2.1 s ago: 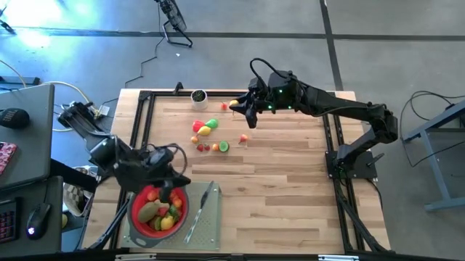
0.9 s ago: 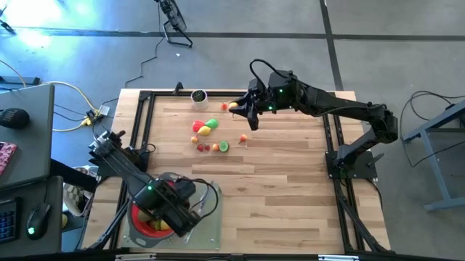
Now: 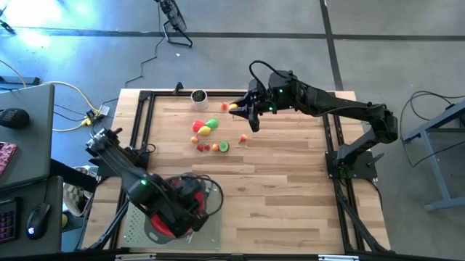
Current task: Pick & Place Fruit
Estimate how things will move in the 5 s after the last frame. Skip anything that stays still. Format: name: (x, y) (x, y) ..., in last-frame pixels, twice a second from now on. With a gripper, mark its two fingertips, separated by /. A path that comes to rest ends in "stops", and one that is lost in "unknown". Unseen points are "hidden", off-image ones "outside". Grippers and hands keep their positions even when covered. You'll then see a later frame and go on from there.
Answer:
yellow-orange toy peach: (233, 108) (231, 118) (225, 139) (226, 145) (227, 146) (227, 144) (227, 144) (227, 144) (227, 142) (227, 136) (227, 137)
robot's left gripper: (200, 205)/(200, 205) (190, 170)/(190, 170) (180, 144)/(180, 144) (184, 145)/(184, 145) (194, 151)/(194, 151) (214, 141)/(214, 141) (216, 133)/(215, 134) (221, 133)/(219, 137) (234, 140)/(230, 143) stops
robot's right gripper: (230, 111)/(231, 106) (228, 121)/(228, 116) (223, 143)/(222, 136) (223, 149)/(223, 141) (223, 147)/(223, 139) (223, 146)/(223, 139) (224, 148)/(224, 140) (224, 148)/(224, 140) (224, 146)/(225, 139) (224, 140)/(225, 132) (224, 141)/(225, 133)

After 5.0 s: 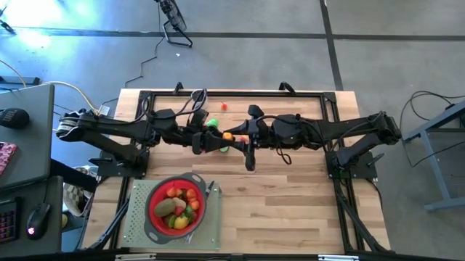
yellow-orange toy peach: (227, 137) (225, 146) (223, 154) (231, 186) (249, 197) (249, 196) (249, 196) (249, 196) hidden hidden hidden
robot's left gripper: (236, 139)/(233, 143) (235, 139)/(233, 141) (235, 138)/(233, 141) (235, 140)/(233, 142) (235, 143)/(233, 145) (234, 146)/(234, 149) (205, 134)/(202, 141) (177, 150)/(176, 152) (157, 152)/(156, 154) stops
robot's right gripper: (224, 141)/(225, 133) (224, 142)/(225, 134) (224, 149)/(225, 136) (227, 151)/(228, 132) (254, 155)/(255, 141) (263, 164)/(265, 152) (259, 162)/(260, 150) (246, 169)/(248, 158) (244, 187)/(246, 176) (250, 198)/(250, 189) (249, 199)/(248, 189)

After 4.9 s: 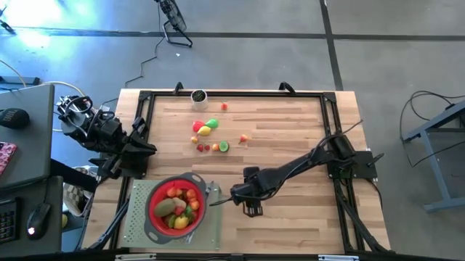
yellow-orange toy peach: hidden hidden hidden (249, 196) (249, 196) hidden hidden hidden hidden hidden (215, 161)
robot's right gripper: (248, 199)/(248, 189) (248, 202)/(247, 192) (240, 201)/(241, 192) (241, 200)/(247, 194) (248, 195)/(256, 191) (246, 198)/(257, 193) (245, 200)/(254, 196) (247, 199)/(253, 197) (246, 193)/(251, 191) (238, 173)/(244, 171) (211, 164)/(213, 160)

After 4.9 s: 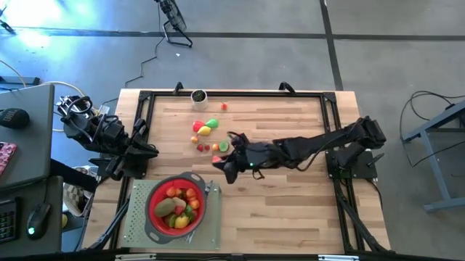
yellow-orange toy peach: (217, 160) (208, 163) (196, 185) (196, 200) (196, 205) stops
robot's right gripper: (215, 164)/(219, 160) (205, 167)/(206, 161) (192, 189)/(193, 183) (194, 201)/(194, 194) (194, 201)/(193, 189) (195, 197)/(193, 184) (206, 185)/(205, 175) (217, 173)/(218, 165) (225, 168)/(226, 162) (230, 157)/(231, 151) (239, 140)/(240, 135)

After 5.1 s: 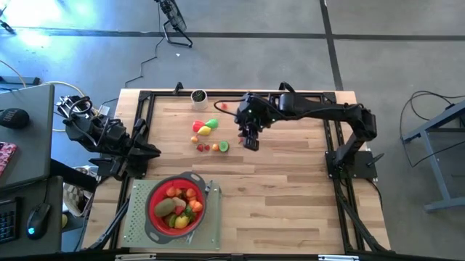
pink-red toy fruit: (243, 138) (243, 138) (243, 138) (243, 138) (243, 138) (243, 138) hidden hidden hidden (240, 134) (234, 133)

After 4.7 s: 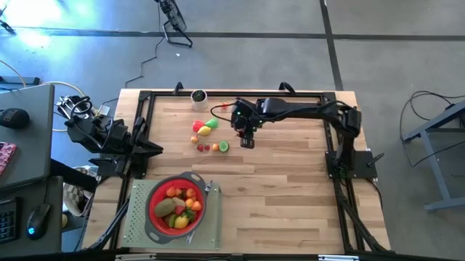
pink-red toy fruit: (240, 134) (229, 132) (224, 137) (221, 144) (219, 152) (218, 153) (218, 152) (219, 152) (218, 153) (217, 148) (217, 148)
robot's left gripper: (164, 151)/(163, 152) (164, 151)/(163, 152) (164, 151)/(163, 152) (171, 157)/(170, 159) (178, 148)/(177, 149) (194, 144)/(194, 144) (209, 153)/(207, 155) (218, 153)/(215, 157) (224, 147)/(222, 150) stops
robot's right gripper: (240, 136)/(240, 131) (228, 132)/(229, 126) (219, 150)/(221, 142) (216, 159)/(217, 151) (216, 157)/(217, 149) (216, 157)/(217, 149) (216, 156)/(217, 148) (216, 156)/(217, 147) (216, 157)/(217, 148) (215, 150)/(216, 142) (215, 152)/(216, 144)

